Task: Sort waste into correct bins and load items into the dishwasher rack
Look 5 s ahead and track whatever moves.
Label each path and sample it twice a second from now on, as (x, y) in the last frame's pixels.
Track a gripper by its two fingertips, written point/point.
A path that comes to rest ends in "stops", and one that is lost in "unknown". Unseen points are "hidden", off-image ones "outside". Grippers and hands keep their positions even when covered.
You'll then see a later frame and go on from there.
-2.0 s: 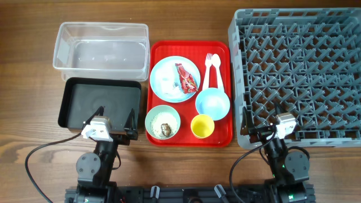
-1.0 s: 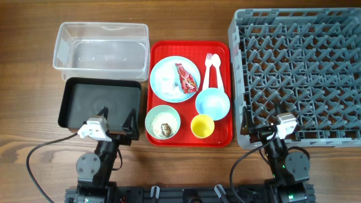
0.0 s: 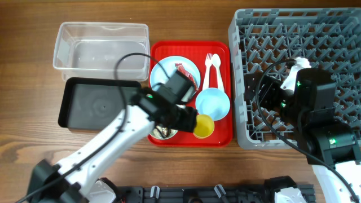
yellow cup: (202, 126) (196, 127) (195, 89) (211, 91) (270, 114) (267, 115) (263, 116) stops
green bowl: (162, 122) (162, 122) (162, 122) (162, 122) (162, 122) (162, 122) (162, 122) (151, 115) (136, 106) (121, 97) (136, 110)
brown food scrap: (166, 130) (166, 130) (166, 130) (166, 130) (166, 130) (166, 130) (166, 130) (150, 127) (131, 124) (111, 121) hidden
white rice: (164, 125) (164, 125) (164, 125) (164, 125) (164, 125) (164, 125) (164, 125) (150, 121) (132, 116) (115, 111) (112, 111)
robot's left gripper: (178, 119)/(195, 123) (187, 125)/(187, 125) (192, 91)/(192, 91) (192, 89)/(194, 88) (190, 87)/(195, 86) (190, 87)/(198, 86) (173, 115)/(186, 117) (179, 119)/(179, 119) (137, 86)/(137, 86) (113, 85)/(113, 85) (123, 90)/(123, 90)
robot's right gripper: (246, 77)/(273, 86) (246, 76)/(273, 86) (197, 103)/(197, 82) (206, 95)/(208, 81) (262, 117)/(280, 122) (255, 103)/(276, 110) (258, 81)/(274, 85) stops

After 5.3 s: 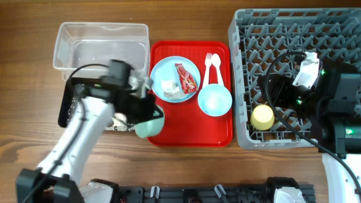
green bowl: (149, 122) (159, 123) (169, 125) stops
crumpled white napkin: (170, 87) hidden hidden (130, 61) (125, 57) (121, 54) stops
red wrapper: (187, 79) (186, 83) (186, 86) (182, 86) (181, 87) hidden hidden hidden hidden (91, 66) (91, 66)
robot's left gripper: (161, 114)/(161, 114) (169, 111)/(192, 111) (162, 90)/(173, 89) (128, 39)/(128, 39) (165, 66)/(184, 62) (181, 85)/(181, 85) (102, 43)/(124, 34) (104, 57)/(143, 56) (87, 58)/(128, 56) (89, 107)/(119, 105) (96, 109)/(124, 106)
robot's right gripper: (259, 79)/(274, 82) (255, 78)/(275, 83) (254, 78)/(276, 84) (254, 81)/(275, 86) (254, 84)/(276, 90) (254, 85)/(276, 90) stops

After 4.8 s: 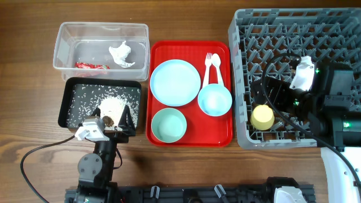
green bowl: (169, 125) (169, 125) (169, 125) (169, 125) (210, 105) (263, 80) (315, 55) (293, 62) (276, 70) stops
robot's right gripper: (252, 85)/(278, 92) (254, 75)/(280, 83) (189, 117)/(213, 106) (184, 127)/(189, 124) (191, 120)/(191, 120) (331, 56)/(332, 56) (323, 61)/(323, 61) (305, 74)/(305, 73) (269, 70)/(283, 71) (201, 117)/(213, 112) (218, 86)/(224, 79)

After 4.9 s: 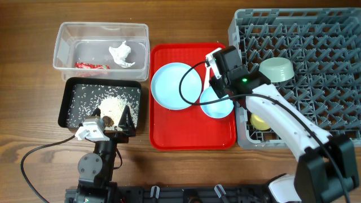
light blue bowl: (217, 101) (213, 95) (210, 88) (208, 83) hidden hidden (343, 61) (342, 65) (326, 69) (310, 74) (310, 74)
robot's right gripper: (219, 81)/(227, 75) (214, 95)/(218, 87) (224, 103)/(225, 103) (252, 63)/(252, 63) outside outside (349, 55)/(349, 55) outside (345, 60)/(345, 60) (280, 34)/(291, 28) (189, 100)/(204, 92)

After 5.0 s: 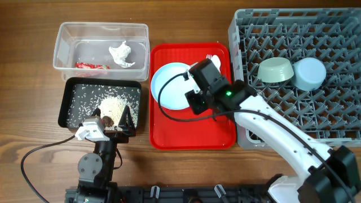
light blue plate: (176, 86) (176, 86) (176, 86) (176, 86) (175, 86) (196, 67) (245, 39) (292, 25) (289, 26) (285, 26) (284, 27)
robot's right gripper: (190, 99)/(200, 94) (282, 50)/(283, 51) (282, 79)/(282, 79) (213, 87)/(227, 83) (197, 94)/(199, 95) (203, 81)/(204, 81) (308, 40)/(308, 40) (312, 21)/(312, 21) (303, 19)/(309, 17) (191, 87)/(209, 81) (209, 78)/(212, 78)

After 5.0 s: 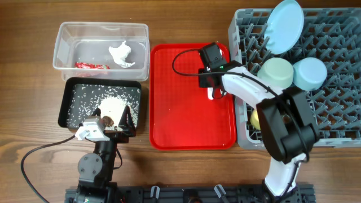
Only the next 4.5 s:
white plastic fork: (209, 80) hidden (242, 62) stops
white plastic spoon: (219, 74) (219, 74) hidden (214, 79) (237, 66) (248, 59) (244, 60) stops
robot's right gripper: (209, 78)/(211, 77) (252, 50)/(255, 50) (201, 66)/(215, 60) (214, 73)/(219, 72) (231, 51)/(233, 51) (237, 48)/(261, 44) (243, 100)/(276, 84) (229, 133)/(256, 111) (225, 124)/(251, 104) (225, 124)/(251, 104)

